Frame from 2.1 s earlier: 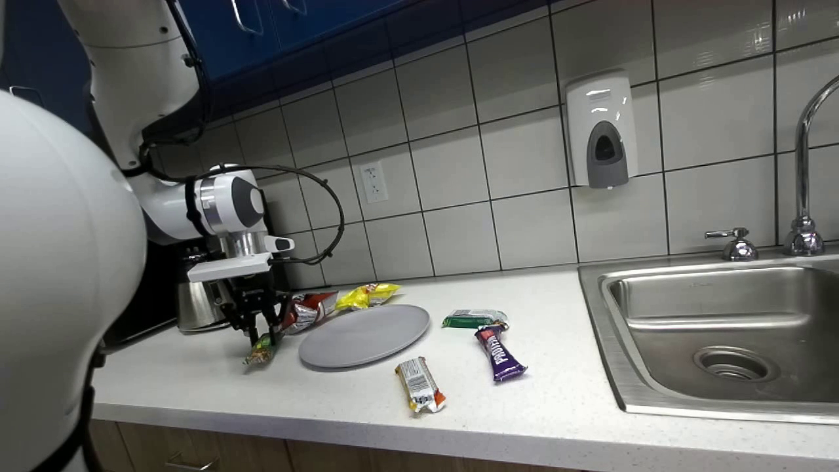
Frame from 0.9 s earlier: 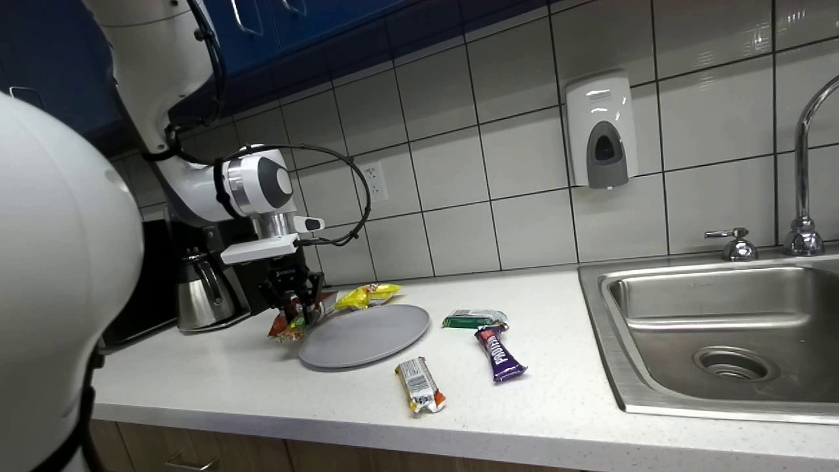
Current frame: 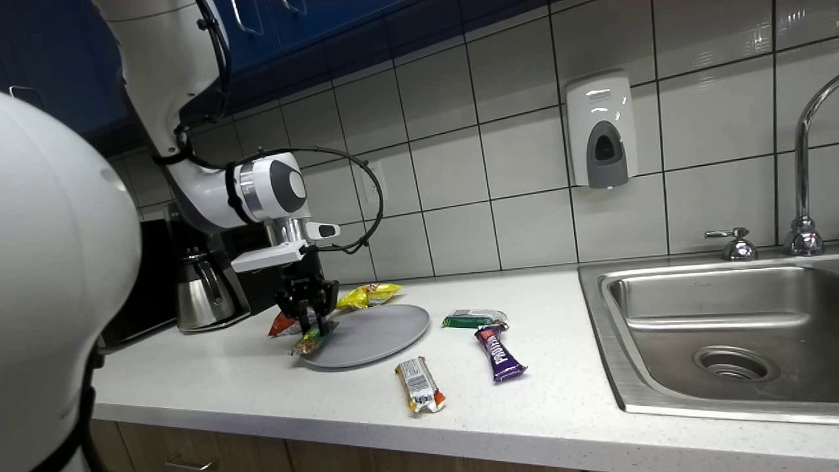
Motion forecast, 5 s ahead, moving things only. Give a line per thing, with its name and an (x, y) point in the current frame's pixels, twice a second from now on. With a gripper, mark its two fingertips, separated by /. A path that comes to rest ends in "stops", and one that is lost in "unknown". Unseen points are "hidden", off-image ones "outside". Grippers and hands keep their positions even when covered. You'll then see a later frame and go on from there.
gripper: (324, 333)/(308, 335) (333, 325)/(301, 330) (328, 310)/(290, 316) (320, 296)/(282, 304) (328, 288)/(291, 297) (344, 293)/(308, 301) (355, 302)/(317, 310) (369, 298)/(330, 308) (375, 297)/(335, 307) (375, 298)/(335, 308) (386, 306)/(343, 315)

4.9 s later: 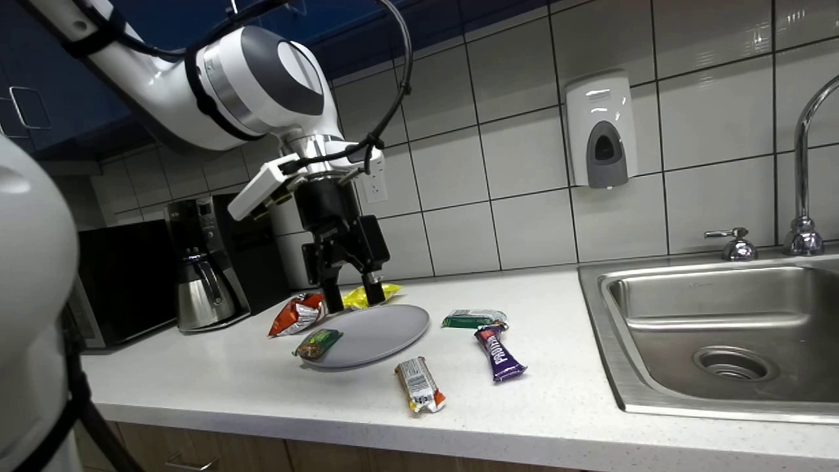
gripper: (379, 302)/(338, 312) (410, 322)/(361, 328) (430, 350)/(374, 354) (439, 364)/(376, 371) (450, 367)/(386, 380) (454, 368)/(393, 383) (452, 368)/(394, 383) (451, 367)/(393, 382) (451, 366)/(393, 382) (450, 368)/(393, 384) (436, 382)/(408, 389)

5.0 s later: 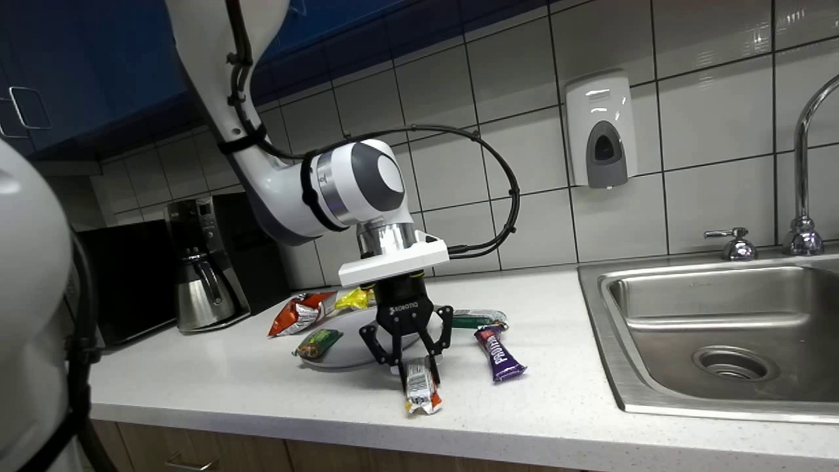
white and orange snack bar: (419, 385) (412, 382) (401, 359) (393, 343) (382, 336) (374, 334) (365, 334) (357, 334) (345, 335) (345, 340) (346, 342)
gripper: (436, 382)/(408, 389) (428, 379)/(402, 387) (416, 357)/(391, 365) (406, 339)/(383, 348) (394, 333)/(371, 342) (389, 331)/(367, 339) (378, 330)/(357, 338) (370, 330)/(350, 338) (357, 331)/(337, 338) (356, 338)/(337, 344) (364, 328)/(327, 340)

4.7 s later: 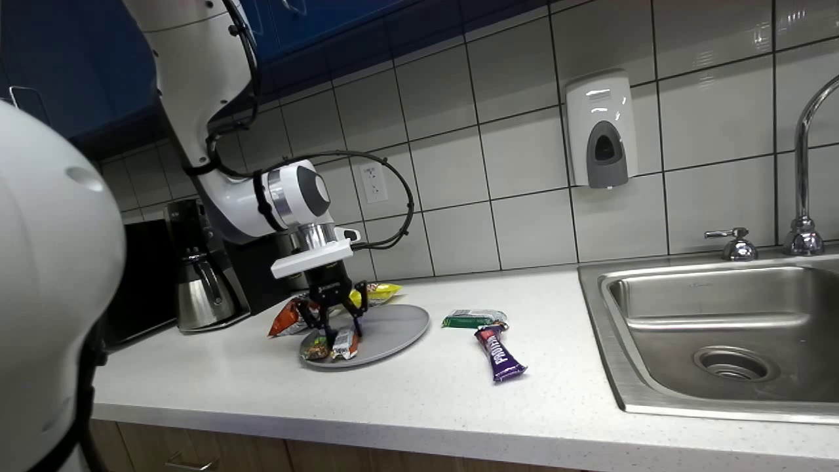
gripper: (359, 335)/(334, 344) (367, 318)/(325, 333) (390, 301)/(347, 316) (412, 295)/(367, 313) (436, 293)/(387, 314) (468, 291)/(414, 313) (508, 295)/(448, 316) (529, 309)/(469, 330) (528, 320)/(471, 341) stops

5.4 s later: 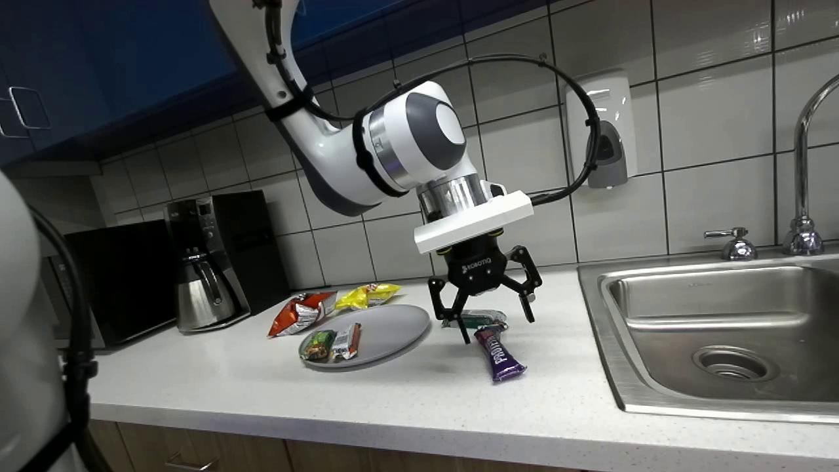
purple protein bar: (499, 354) (499, 354) (499, 354) (499, 354) (498, 353) (487, 347) (465, 333) (443, 321) (425, 311) (409, 309) (392, 313)
gripper: (528, 322)/(471, 342) (532, 322)/(475, 342) (532, 336)/(476, 354) (524, 340)/(472, 357) (508, 351)/(487, 358) (502, 349)/(492, 352) (477, 336)/(468, 339) (447, 320)/(439, 323) (429, 312)/(421, 315) (413, 311)/(406, 314) (395, 312)/(387, 314)

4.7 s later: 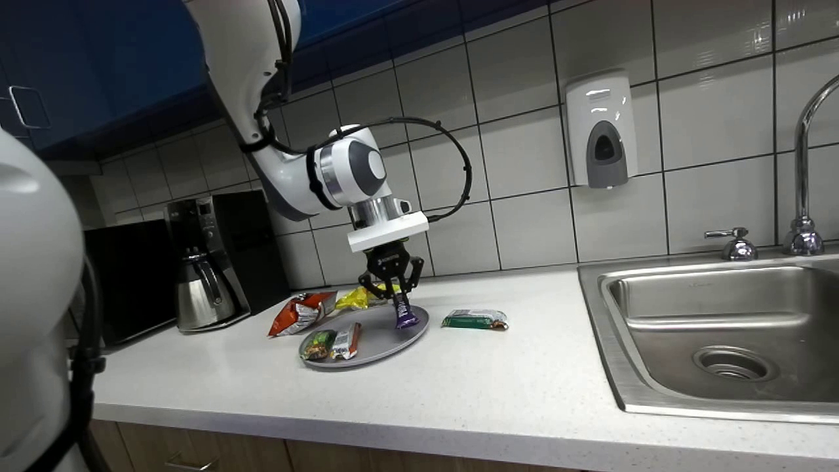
purple protein bar: (404, 308) (386, 315) (376, 322) (372, 329) stops
gripper: (407, 310)/(400, 313) (388, 315)/(381, 317) (380, 321)/(373, 324) (377, 327)/(366, 331) (387, 320)/(352, 331) (404, 299)/(363, 313) (431, 290)/(390, 303) (440, 292)/(398, 306) (440, 292)/(398, 306) (444, 293)/(404, 307) (468, 288)/(432, 303)

